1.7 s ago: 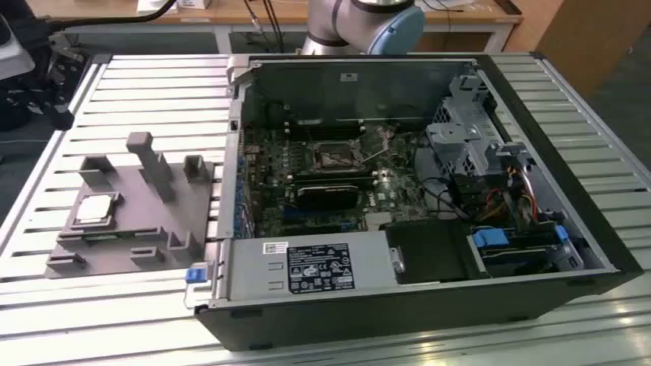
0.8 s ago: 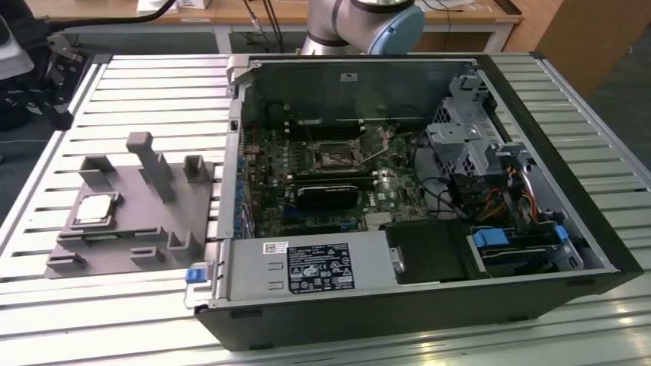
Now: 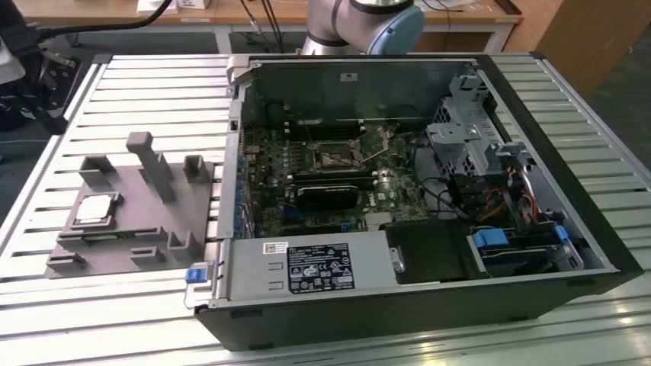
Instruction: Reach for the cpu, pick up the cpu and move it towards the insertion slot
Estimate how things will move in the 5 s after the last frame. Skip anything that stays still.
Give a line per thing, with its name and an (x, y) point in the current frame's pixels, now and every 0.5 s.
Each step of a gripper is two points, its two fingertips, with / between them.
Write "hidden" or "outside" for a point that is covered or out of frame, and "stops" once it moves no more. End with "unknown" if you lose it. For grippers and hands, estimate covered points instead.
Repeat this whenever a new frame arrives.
gripper: (61, 130)/(60, 130) (61, 134)/(61, 134) (64, 139)/(63, 139) (70, 144)/(64, 144) (81, 147)/(57, 149) (88, 150)/(50, 152) (88, 154)/(48, 156) (90, 157)/(43, 159) (93, 161)/(44, 164) (95, 165)/(47, 168) (97, 169)/(49, 172)

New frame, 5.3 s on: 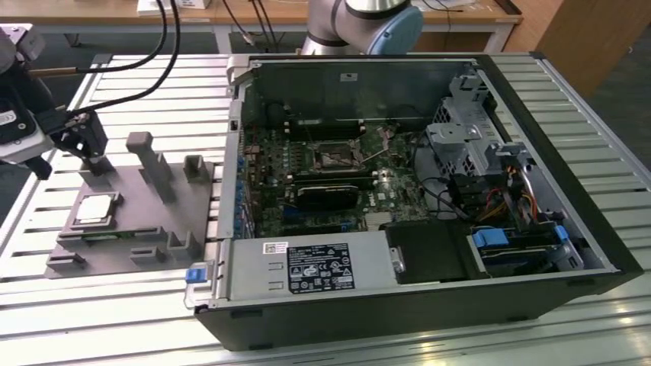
gripper: (98, 172)/(51, 175) (100, 177)/(54, 180) (102, 182)/(56, 185) (104, 186)/(59, 190) (106, 192)/(61, 195) (108, 195)/(64, 198) (111, 198)/(67, 202) (112, 201)/(69, 205) (113, 203)/(70, 207) stops

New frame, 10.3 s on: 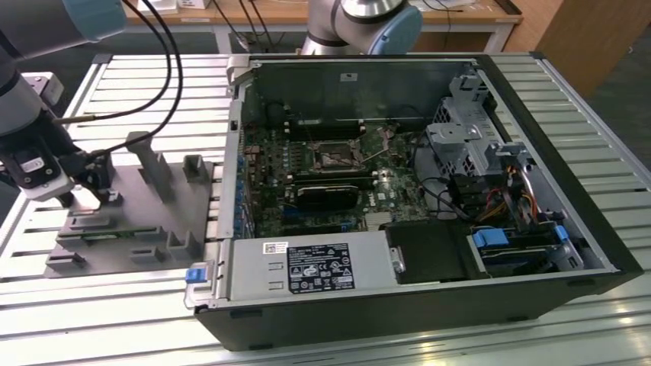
silver square CPU: (84, 199) (83, 197) (82, 195) (80, 193) (79, 192) (77, 190) (75, 188) (73, 187) (71, 185) (70, 183) (67, 181)
gripper: (105, 200)/(74, 202) (104, 199)/(73, 201) (104, 198)/(72, 201) (102, 196)/(70, 198) (100, 194)/(68, 196) (98, 191)/(66, 194) (97, 189)/(64, 192) (95, 187)/(62, 190) (93, 185)/(60, 188) (92, 184)/(59, 186) (90, 182)/(57, 184)

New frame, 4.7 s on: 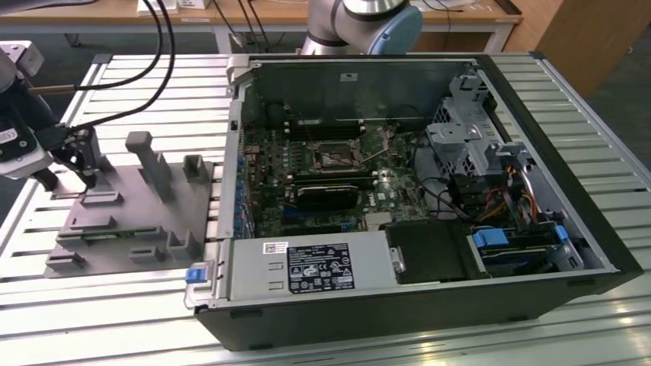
silver square CPU: (69, 183) (66, 180) (64, 177) (60, 173) (56, 167) (52, 162) (45, 155) (39, 149) (32, 143) (26, 136) (21, 130)
gripper: (91, 183)/(58, 185) (89, 181)/(56, 183) (87, 177)/(52, 180) (84, 174)/(49, 176) (79, 168)/(44, 171) (75, 163)/(39, 165) (71, 157)/(34, 160) (65, 150)/(27, 152) (60, 144)/(21, 146) (54, 137)/(14, 139) (49, 130)/(8, 132)

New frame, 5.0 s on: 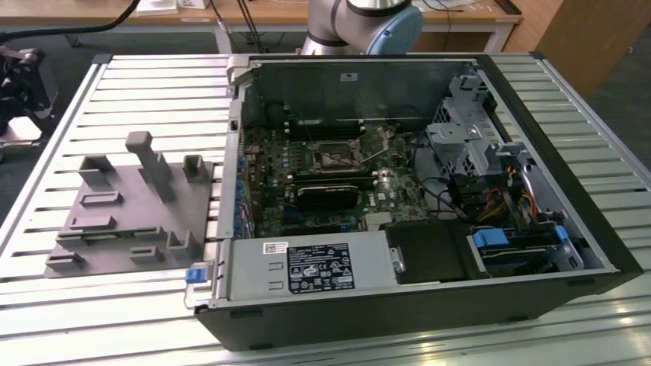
silver square CPU: (21, 130) (15, 122) (11, 117) hidden hidden hidden hidden hidden (0, 73) (3, 71) (12, 69)
gripper: (49, 130)/(8, 132) (43, 123)/(1, 125) (35, 113)/outside (25, 100)/outside (16, 88)/outside (11, 80)/outside (11, 76)/outside (13, 75)/outside (18, 72)/outside (28, 70)/outside (43, 69)/outside

